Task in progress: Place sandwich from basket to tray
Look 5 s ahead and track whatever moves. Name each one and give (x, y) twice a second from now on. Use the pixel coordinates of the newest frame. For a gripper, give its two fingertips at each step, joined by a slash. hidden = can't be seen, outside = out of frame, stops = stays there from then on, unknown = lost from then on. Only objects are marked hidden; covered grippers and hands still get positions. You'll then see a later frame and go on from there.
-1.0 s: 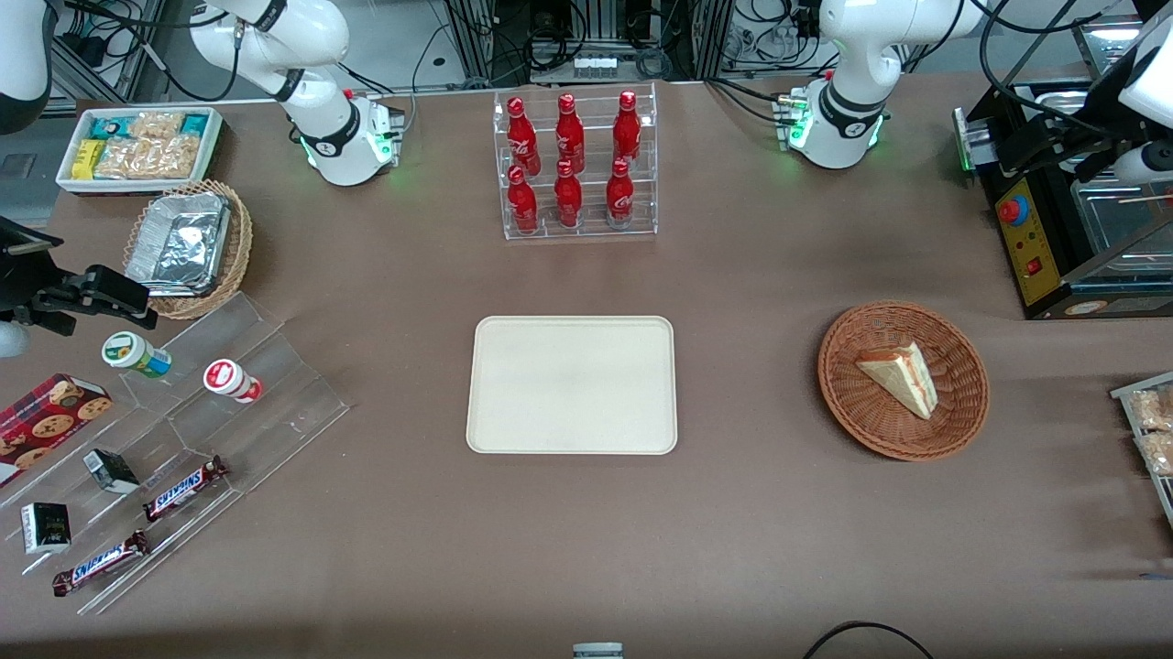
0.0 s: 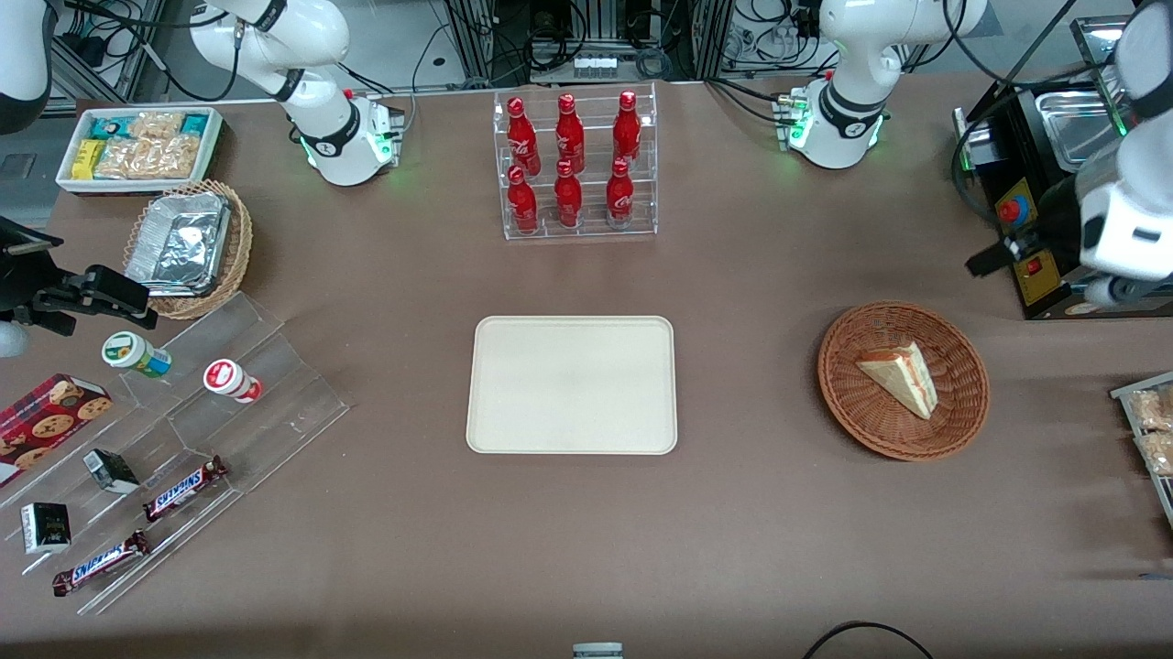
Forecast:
triangular sandwich: (902, 377) (902, 377) (902, 377) (902, 380) (902, 381) (904, 381) (894, 370) (840, 366) (717, 387) (645, 396) (622, 386)
gripper: (973, 270)/(1030, 237) (944, 326)/(977, 281) (908, 350)/(932, 306) (895, 364)/(917, 322) (889, 372)/(912, 331) (895, 362)/(906, 344) (893, 345)/(898, 339) (836, 326)/(843, 321) (715, 349)/(723, 345) (641, 366)/(647, 364) (619, 355)/(626, 353)

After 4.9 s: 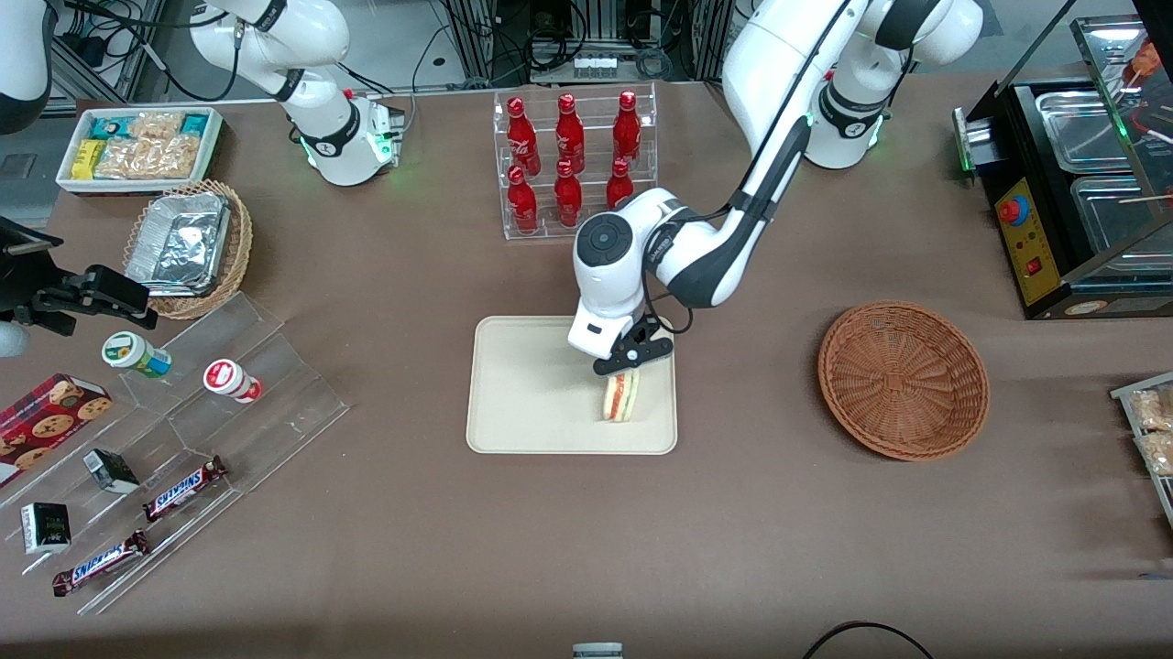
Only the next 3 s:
gripper: (620, 356)/(627, 354) (630, 360)/(636, 357) (621, 364)/(650, 351) (635, 371)/(685, 343) (765, 346)/(821, 309) (905, 308)/(971, 279) (998, 221)/(1069, 202)

